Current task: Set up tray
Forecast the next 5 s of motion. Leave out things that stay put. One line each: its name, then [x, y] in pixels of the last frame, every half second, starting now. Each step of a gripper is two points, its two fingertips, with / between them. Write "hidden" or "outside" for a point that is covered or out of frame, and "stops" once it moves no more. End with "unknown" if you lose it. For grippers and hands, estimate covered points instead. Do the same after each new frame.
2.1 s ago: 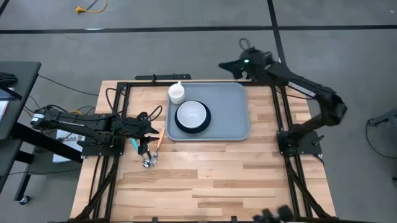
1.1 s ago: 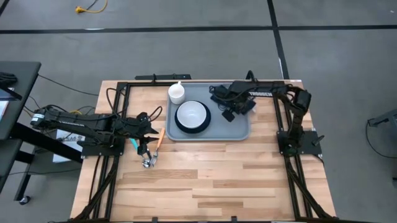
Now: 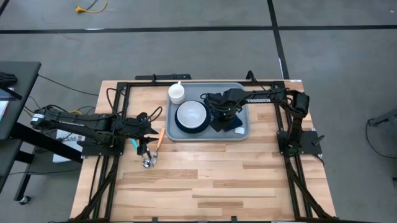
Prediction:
robot's right gripper: [223, 125]/[225, 124] [225, 119]/[228, 115] [223, 111]/[224, 106] [222, 113]/[223, 108] [226, 116]/[225, 111] [229, 117]/[228, 113] [229, 118]/[230, 114] [232, 122]/[234, 119] [230, 121]/[232, 117] [229, 119]/[232, 112] [235, 118]/[238, 110]

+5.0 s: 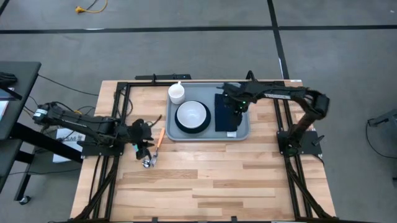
robot's left gripper: [154, 140]/[155, 145] [154, 144]/[155, 147] [156, 135]/[158, 138] [157, 135]/[161, 140] [158, 135]/[162, 140] [159, 137]/[164, 142] [162, 138]/[166, 142] [163, 136]/[167, 141] [162, 139]/[166, 143] stops
robot's right gripper: [235, 118]/[238, 110] [222, 111]/[227, 104] [213, 120]/[215, 112] [213, 127]/[215, 118] [213, 133]/[214, 124] stops

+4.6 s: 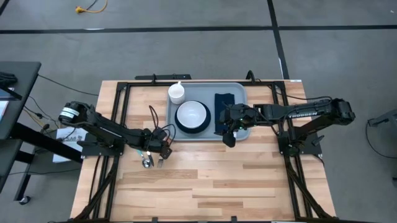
orange-handled fork: [166, 150] [163, 150] [159, 149] [160, 151] [164, 150] [173, 141] [178, 135] [181, 131] [184, 128] [182, 131] [182, 132]
robot's left gripper: [162, 141]/[166, 146] [160, 142]/[164, 146] [161, 147]/[162, 149] [161, 152]/[162, 154] [167, 146]/[168, 148] [179, 136]/[179, 138] [186, 134]/[186, 137] [189, 127]/[190, 130] [193, 125]/[193, 128] [190, 130]/[191, 132] [187, 131]/[187, 134]
robot's right gripper: [214, 133]/[216, 125] [214, 134]/[216, 125] [214, 134]/[216, 125] [214, 134]/[216, 125] [211, 132]/[213, 123] [211, 133]/[212, 124] [208, 135]/[210, 126] [206, 129]/[210, 122] [205, 126]/[209, 120] [207, 136]/[208, 126] [201, 134]/[202, 123]

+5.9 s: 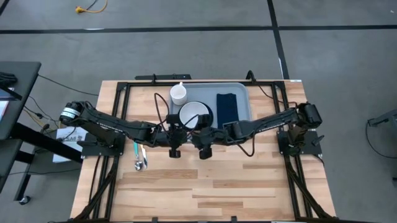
orange-handled fork: [182, 133] [183, 132] [184, 132] [193, 126] [212, 112] [227, 106] [230, 111] [227, 112] stops
robot's left gripper: [187, 132]/[187, 135] [187, 133]/[187, 135] [187, 133]/[187, 135] [189, 131]/[189, 137] [178, 116]/[182, 122] [170, 109]/[174, 115] [170, 121]/[172, 128] [168, 123]/[170, 129] [168, 125]/[170, 131] stops
robot's right gripper: [191, 140]/[191, 130] [192, 137]/[192, 132] [193, 136]/[193, 133] [196, 135]/[196, 132] [212, 118]/[214, 115] [227, 110]/[230, 109] [232, 120]/[235, 120] [226, 116]/[229, 116] stops

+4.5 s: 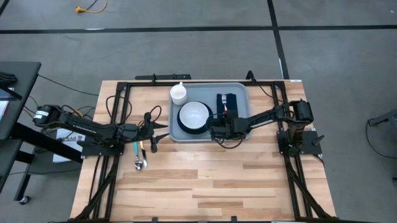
robot's left gripper: [168, 126]/[170, 133] [168, 126]/[170, 133] [168, 126]/[170, 133] [168, 126]/[170, 133] [166, 130]/[168, 136] [160, 129]/[163, 134] [147, 132]/[151, 135] [141, 141]/[145, 144] [137, 149]/[141, 153] [132, 157]/[133, 163] [136, 161]/[135, 168]
robot's right gripper: [226, 118]/[228, 118] [226, 119]/[229, 119] [226, 120]/[230, 120] [225, 120]/[231, 119] [219, 116]/[224, 114] [218, 109]/[223, 107] [220, 104]/[225, 102] stops

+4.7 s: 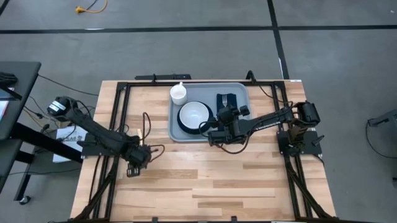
robot's left gripper: [138, 158]/[138, 164] [135, 162]/[133, 168] [136, 164]/[134, 170] [137, 164]/[136, 170] [137, 164]/[136, 170] [136, 164]/[135, 170] [138, 163]/[137, 170] [137, 166]/[136, 169] [135, 165]/[135, 165] [136, 162]/[136, 162] [146, 158]/[146, 158]

